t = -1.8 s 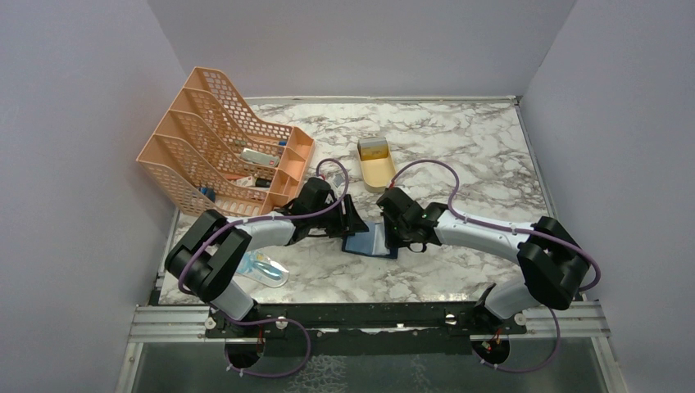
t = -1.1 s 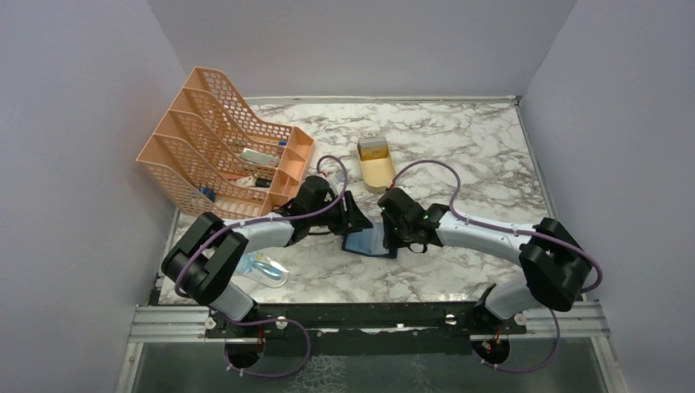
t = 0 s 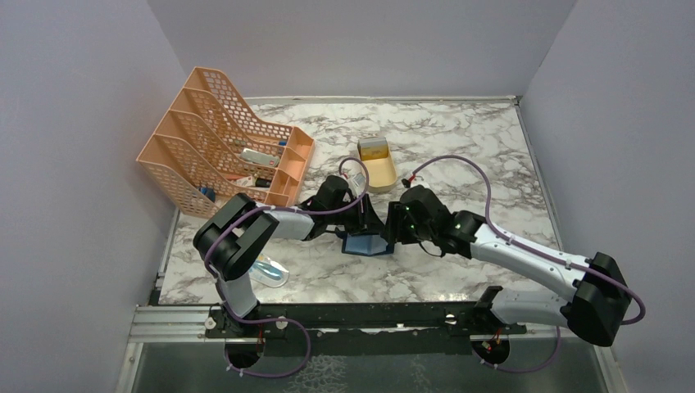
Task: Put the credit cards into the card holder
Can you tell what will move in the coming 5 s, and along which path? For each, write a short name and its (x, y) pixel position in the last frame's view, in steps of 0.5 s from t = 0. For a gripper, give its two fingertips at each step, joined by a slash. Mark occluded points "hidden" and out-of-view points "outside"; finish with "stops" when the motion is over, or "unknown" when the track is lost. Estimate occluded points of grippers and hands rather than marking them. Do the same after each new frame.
tan oval tray: (376, 164) (376, 164) (376, 164) (376, 164) (376, 164) (376, 164) (377, 164) (385, 169) (401, 185) stops
gold credit card: (374, 153) (374, 153) (374, 153) (374, 153) (374, 153) (374, 153) (375, 153) (383, 158) (404, 175) (401, 194) (401, 198)
robot's left gripper: (380, 231)/(387, 229) (380, 235)/(385, 234) (378, 235)/(386, 234) (376, 234)/(384, 233) (377, 232)/(384, 231) (378, 233)/(385, 233) (376, 239)/(385, 239) (377, 240)/(386, 241) (375, 243)/(384, 243) stops
robot's right gripper: (383, 233)/(397, 232) (387, 185)/(401, 185) (388, 170)/(401, 171) (382, 159)/(394, 159) (388, 174)/(403, 173) (384, 157)/(395, 156) (391, 164)/(398, 164) (401, 181)/(405, 181) (413, 206)/(418, 209) (412, 194)/(431, 201) (391, 183)/(411, 172)

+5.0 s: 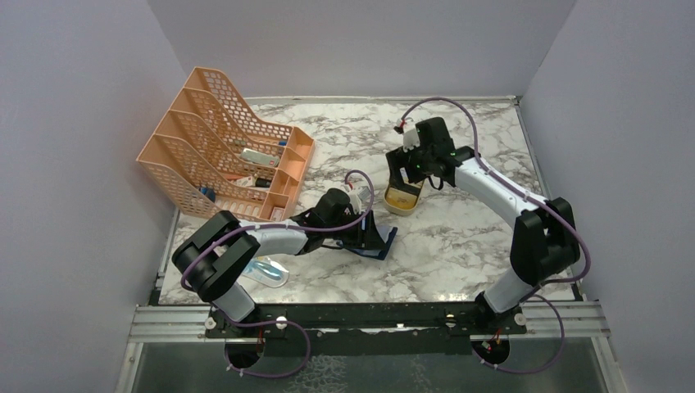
gold credit card: (401, 198) (401, 198) (404, 192) (406, 187) (408, 184) (408, 182) (408, 182) (409, 182) hidden hidden hidden
robot's right gripper: (391, 182)/(412, 171) (393, 193)/(411, 173) (396, 203)/(412, 181) (404, 187)/(423, 166) (407, 182)/(427, 161) (407, 182)/(426, 163) (408, 182)/(427, 163) (407, 181)/(426, 162) (409, 176)/(421, 164) (411, 173)/(419, 165) (414, 171)/(417, 169)

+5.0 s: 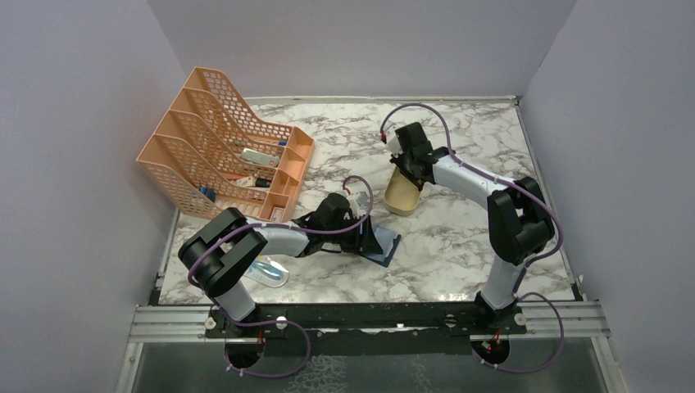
gold credit card: hidden (409, 177) (409, 178) (409, 178) hidden hidden hidden hidden (401, 190) (389, 216) (394, 228)
robot's left gripper: (373, 250)/(382, 251) (378, 246)/(386, 247) (379, 242)/(388, 242) (373, 237)/(383, 237) (369, 239)/(379, 240) (369, 239)/(379, 240) (372, 239)/(382, 240) (378, 237)/(385, 237) (380, 237)/(385, 237) (378, 238)/(385, 238) (355, 232)/(365, 232)
robot's right gripper: (414, 171)/(416, 169) (415, 170)/(416, 169) (404, 171)/(415, 163) (407, 174)/(418, 164) (413, 167)/(416, 163) (414, 166)/(415, 165) (415, 165)/(416, 164) (417, 167)/(418, 166) (402, 191)/(404, 191) (395, 215)/(396, 215) (401, 223)/(402, 224)

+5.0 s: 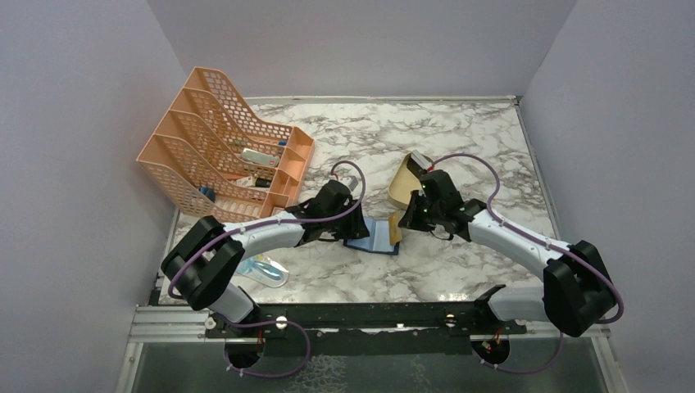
gold credit card: (394, 228) (391, 231) (386, 233) (383, 233) (381, 233) (380, 233) (381, 233) (381, 233) (379, 234) (376, 234) (368, 235)
robot's left gripper: (359, 233)/(368, 233) (344, 233)/(353, 233) (344, 241)/(349, 241) (348, 243)/(352, 243) (348, 244)/(353, 243) (348, 244)/(353, 244) (350, 246)/(354, 246) stops
robot's right gripper: (401, 223)/(402, 224) (397, 226)/(399, 226) (392, 228)/(392, 229) (389, 229)/(390, 229) (387, 231)/(388, 231) (387, 231)/(388, 231) (388, 230)/(389, 230) (390, 230)/(391, 230) (385, 233)/(387, 234) (379, 231)/(387, 233) (370, 236)/(377, 236)

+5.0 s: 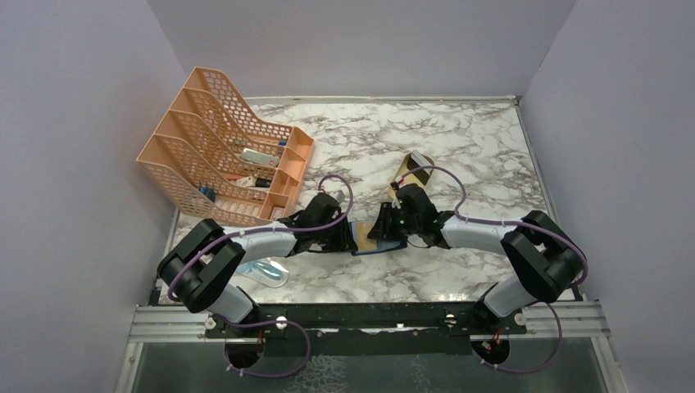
tan oval tray: (410, 181) (410, 181) (410, 181) (410, 181) (410, 181) (412, 180) (412, 180) (414, 178) (415, 176) (418, 173) (420, 171)
black credit card: (416, 168) (416, 168) hidden hidden hidden hidden hidden hidden hidden hidden (387, 197)
robot's left gripper: (352, 248)/(357, 248) (351, 248)/(358, 247) (348, 245)/(357, 245) (360, 233)/(368, 233) (369, 233)/(377, 233) (367, 236)/(375, 236) (367, 236)/(375, 236) (367, 236)/(375, 236) (367, 237)/(375, 237) (365, 237)/(374, 237) (365, 224)/(378, 221)
robot's right gripper: (369, 236)/(375, 236) (367, 232)/(376, 231) (370, 200)/(382, 196) (401, 164)/(417, 158) (411, 165)/(427, 156) (418, 160)/(431, 153) (420, 162)/(431, 156) (424, 160)/(428, 157) (421, 158)/(422, 157) (407, 167)/(408, 166) (384, 199)/(385, 199)

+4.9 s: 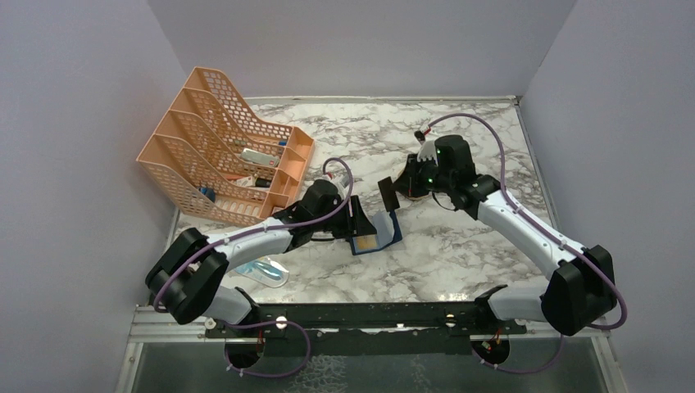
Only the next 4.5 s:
black credit card: (389, 194) (371, 215) (371, 214) (372, 214) (361, 220) (365, 227) (371, 230) (374, 232) (376, 234) (379, 235)
robot's left gripper: (364, 232)/(376, 231) (360, 218)/(375, 213) (364, 214)/(368, 213) (366, 211)/(366, 211) (356, 219)/(356, 219) (359, 224)/(359, 224) (368, 228)/(368, 228) (372, 226)/(372, 226) (373, 233)/(373, 233) (375, 232)/(375, 232)
robot's right gripper: (392, 186)/(393, 186) (378, 207)/(378, 207) (378, 207)/(379, 207) (377, 211)/(382, 212) (377, 209)/(386, 208) (382, 222)/(387, 221) (395, 237)/(398, 236) (398, 233)/(402, 232) (401, 233)/(406, 232) (404, 234)/(407, 233)

